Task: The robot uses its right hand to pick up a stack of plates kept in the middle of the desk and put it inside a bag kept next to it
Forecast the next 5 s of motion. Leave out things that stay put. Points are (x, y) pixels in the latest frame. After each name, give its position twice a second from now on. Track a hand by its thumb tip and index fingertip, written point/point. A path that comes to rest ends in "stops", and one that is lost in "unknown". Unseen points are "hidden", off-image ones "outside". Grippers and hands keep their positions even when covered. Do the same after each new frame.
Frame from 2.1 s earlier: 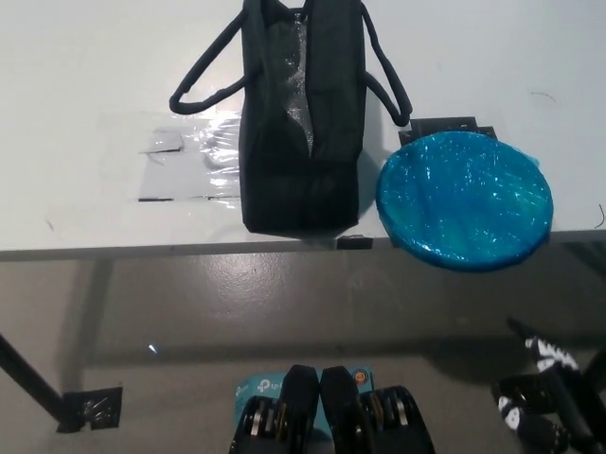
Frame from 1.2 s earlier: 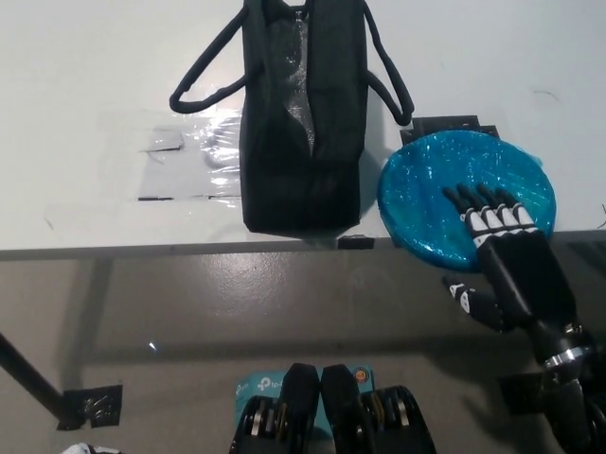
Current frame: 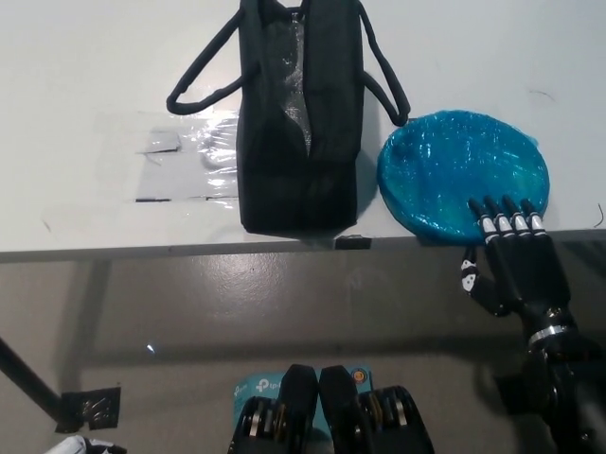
blue wrapped stack of plates: (463, 177) (460, 174) (453, 171) (454, 170) (457, 170) (453, 167) (482, 143) (544, 123) (578, 114) (533, 60) (442, 2)
right robot hand: (472, 240)/(471, 201) (474, 238)/(463, 201) (469, 241)/(455, 198) (464, 243)/(452, 197) (462, 235)/(449, 195) (449, 226)/(444, 192) (484, 177)/(493, 146) (566, 136)/(578, 112) (604, 142)/(604, 113) outside outside
left robot hand: (107, 452)/(126, 451) (110, 444)/(128, 443) (110, 441)/(128, 441) (111, 440)/(130, 440) (112, 441)/(130, 442) (110, 442)/(128, 440) (113, 445)/(131, 446) (115, 446)/(133, 447) (114, 448)/(132, 449) (113, 450)/(131, 450) (112, 452)/(130, 452)

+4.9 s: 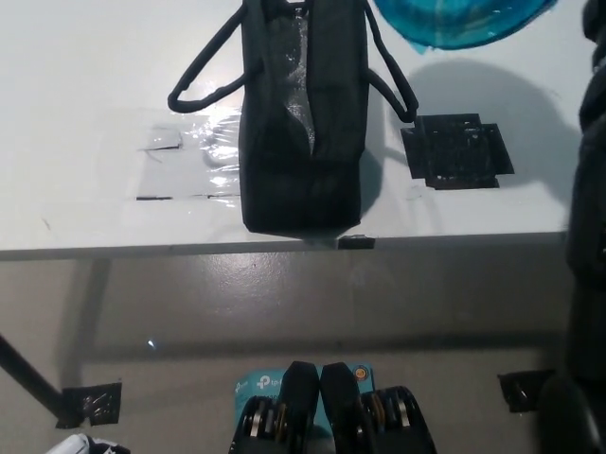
blue wrapped stack of plates: (464, 0) (389, 14) (371, 59) (337, 61) (311, 42) (311, 48) (310, 74) (313, 80) (314, 80) (305, 80) (308, 82)
right robot hand: outside (439, 0)/(459, 0) (397, 1)/(422, 0) (351, 4)/(373, 0) (309, 0)/(339, 0) (305, 9)/(343, 1) (289, 35)/(349, 4) (335, 9)/(388, 1) (424, 0)/(487, 0) (538, 256)/(581, 224) (544, 410)/(582, 379)
left robot hand: (112, 452)/(130, 452) (113, 452)/(131, 452) (117, 449)/(136, 451) (123, 451)/(142, 452) (129, 452)/(150, 452) (131, 452)/(152, 452) (131, 452)/(153, 452) (131, 452)/(152, 452) (127, 452)/(147, 452) (126, 452)/(147, 452) (121, 452)/(141, 452)

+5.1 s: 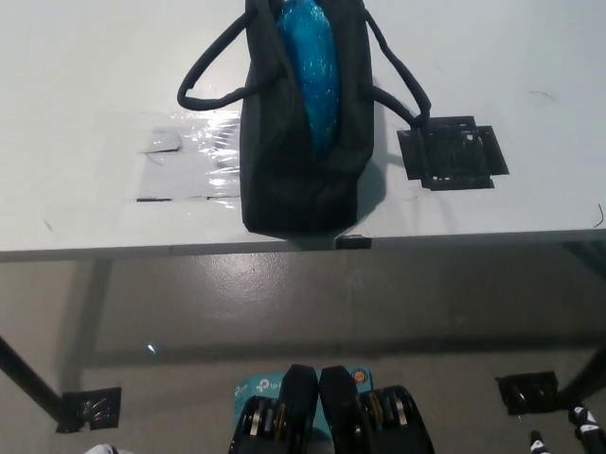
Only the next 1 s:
right robot hand: (535, 432)/(574, 406) (533, 417)/(561, 373) (542, 402)/(571, 355)

